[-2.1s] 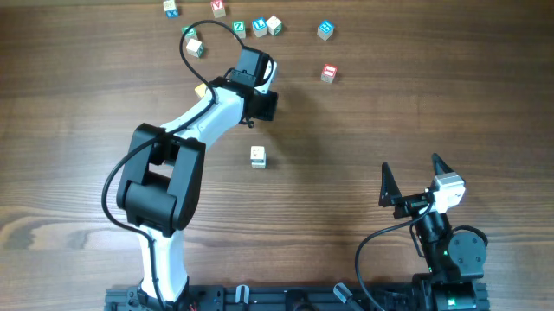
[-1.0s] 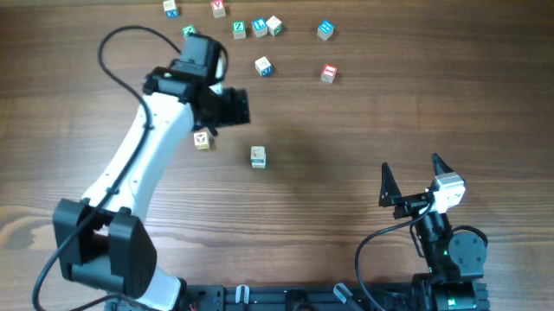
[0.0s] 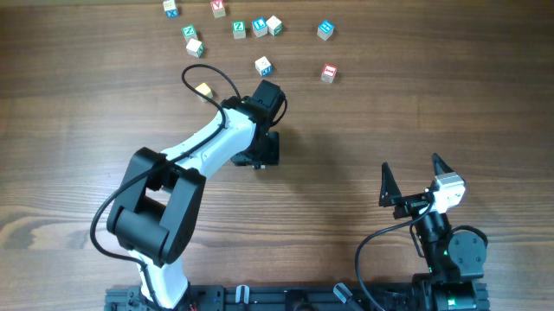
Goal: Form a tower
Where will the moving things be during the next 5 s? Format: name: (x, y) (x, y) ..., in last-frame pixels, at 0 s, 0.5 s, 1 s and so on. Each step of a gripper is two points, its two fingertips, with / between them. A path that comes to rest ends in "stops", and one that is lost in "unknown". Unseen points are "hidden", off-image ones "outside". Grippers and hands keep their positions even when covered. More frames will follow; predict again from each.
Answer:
yellow-faced picture block: hidden hidden hidden (202, 140) (202, 140) (202, 140) (198, 143) (192, 146) (190, 145) (194, 145) (197, 144)
robot's left gripper: (251, 160)/(271, 160) (255, 161)/(265, 161) (241, 146)/(277, 143) (179, 112)/(216, 96) (168, 141)/(204, 123) (169, 148)/(204, 130) (175, 156)/(204, 141) (181, 152)/(199, 143) (183, 149)/(196, 142) (190, 146)/(203, 140) (190, 145)/(205, 137)

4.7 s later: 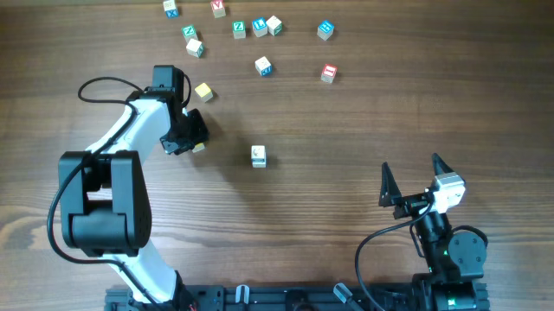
robot's left gripper: (191, 146)/(203, 140) (187, 145)/(207, 135) (190, 145)/(204, 138) (190, 140)/(199, 136) (198, 123)/(208, 120) (248, 146)/(257, 146) (250, 151)/(258, 150) (251, 152)/(259, 151) (252, 151)/(261, 150) stops

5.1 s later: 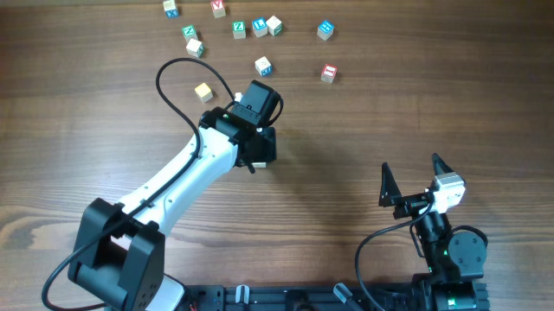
robot's left gripper: (250, 150)/(266, 149) (243, 152)/(273, 152) (248, 154)/(265, 154) (243, 156)/(268, 156) (249, 156)/(268, 156) (250, 155)/(267, 155) (254, 155)/(264, 155) (243, 156)/(275, 155) (225, 70)/(251, 65) (208, 77)/(220, 73) (181, 90)/(205, 77)

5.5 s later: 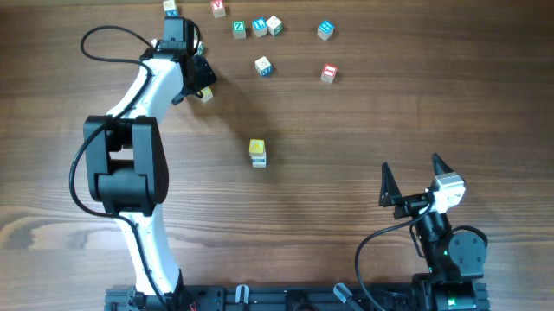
pale yellow wooden block: (204, 93) (204, 93) (203, 93) (201, 98) hidden hidden (236, 161) (244, 170) (244, 170) (243, 175) (241, 186)
robot's left gripper: (182, 92)/(206, 78) (182, 91)/(206, 78) (185, 95)/(206, 84) (192, 100)/(206, 93) (194, 105)/(207, 99) (194, 109)/(205, 104) (215, 156)/(228, 153) (212, 169)/(230, 165) (216, 170)/(238, 156) (228, 181)/(246, 162) (222, 197)/(242, 181)

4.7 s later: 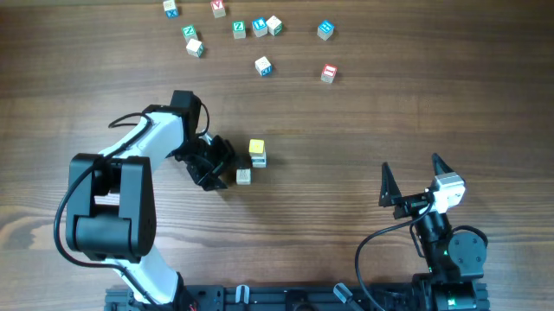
pale yellow wooden block: (243, 176) (239, 190) (236, 194) (236, 194) (236, 194) (236, 194) hidden hidden hidden hidden hidden
robot's left gripper: (228, 186)/(245, 169) (207, 203)/(230, 187) (175, 178)/(201, 160) (206, 176)/(238, 167) (213, 185)/(244, 177) (216, 184)/(244, 177) (227, 200)/(252, 195) (227, 196)/(244, 192) (224, 193)/(236, 190) (224, 194)/(238, 190) (227, 194)/(240, 191)

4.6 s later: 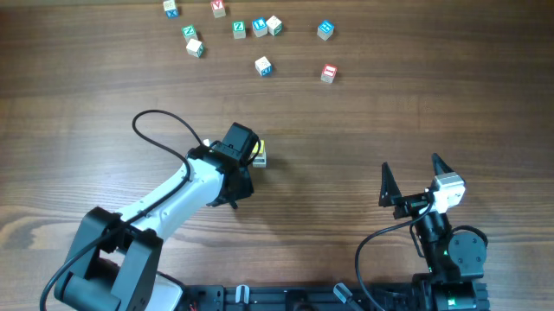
robot's left gripper: (223, 194)/(239, 190) (228, 193)/(241, 189) (229, 192)/(241, 190) (230, 168)/(241, 167) (243, 134)/(254, 133) (247, 139)/(258, 138) (249, 138)/(260, 138) (250, 142)/(262, 142) (246, 142)/(267, 142) (242, 145)/(273, 145) (246, 151)/(270, 150)

